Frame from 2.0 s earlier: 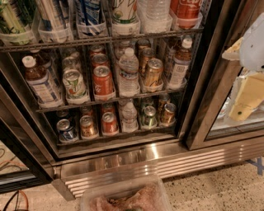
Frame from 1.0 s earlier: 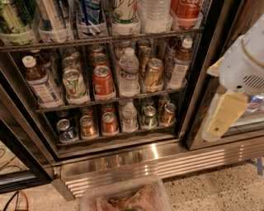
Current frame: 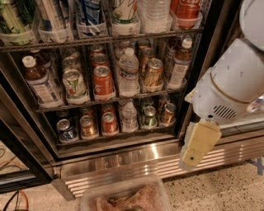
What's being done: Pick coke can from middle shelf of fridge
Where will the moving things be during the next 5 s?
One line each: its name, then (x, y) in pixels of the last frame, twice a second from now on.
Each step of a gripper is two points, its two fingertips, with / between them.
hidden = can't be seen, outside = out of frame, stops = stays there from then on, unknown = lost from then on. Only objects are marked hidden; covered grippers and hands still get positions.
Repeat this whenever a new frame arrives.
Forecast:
robot gripper: (184, 169)/(185, 99) (175, 172)/(181, 105) (155, 172)/(172, 117) (152, 171)/(170, 118) (143, 173)/(163, 123) (130, 172)/(151, 127) (115, 163)/(138, 123) (113, 163)/(137, 123) (105, 159)/(132, 122) (96, 155)/(126, 119) (92, 149)/(127, 112)

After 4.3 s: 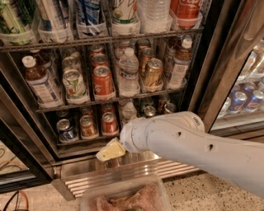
robot gripper: (97, 157)/(126, 121) (93, 151)/(127, 114) (90, 145)/(128, 108) (88, 137)/(125, 104) (89, 127)/(116, 105) (90, 118)/(111, 103) (91, 112)/(113, 98) (88, 107)/(110, 94) (88, 103)/(110, 90) (92, 99)/(113, 88) (95, 96)/(116, 86)

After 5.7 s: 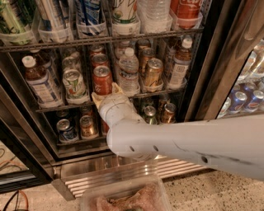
red Coca-Cola can: (103, 82) (103, 82) (103, 82) (103, 81) (104, 81) (104, 81) (104, 80) (104, 80) (104, 80) (104, 76) (104, 75)
robot gripper: (92, 94)/(114, 83) (92, 92)/(115, 82) (92, 90)/(115, 80) (92, 88)/(116, 78) (92, 87)/(116, 78) (92, 86)/(117, 77) (92, 85)/(117, 77) (92, 85)/(116, 76) (92, 84)/(116, 76) (90, 80)/(116, 73) (89, 77)/(115, 72)

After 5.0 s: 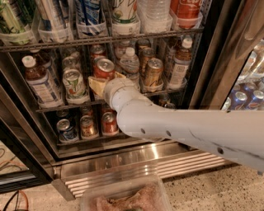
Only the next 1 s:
red Coca-Cola can: (104, 75) (110, 81) (116, 98)
robot gripper: (89, 77)/(115, 72) (95, 83)/(122, 78) (103, 101)/(129, 94)

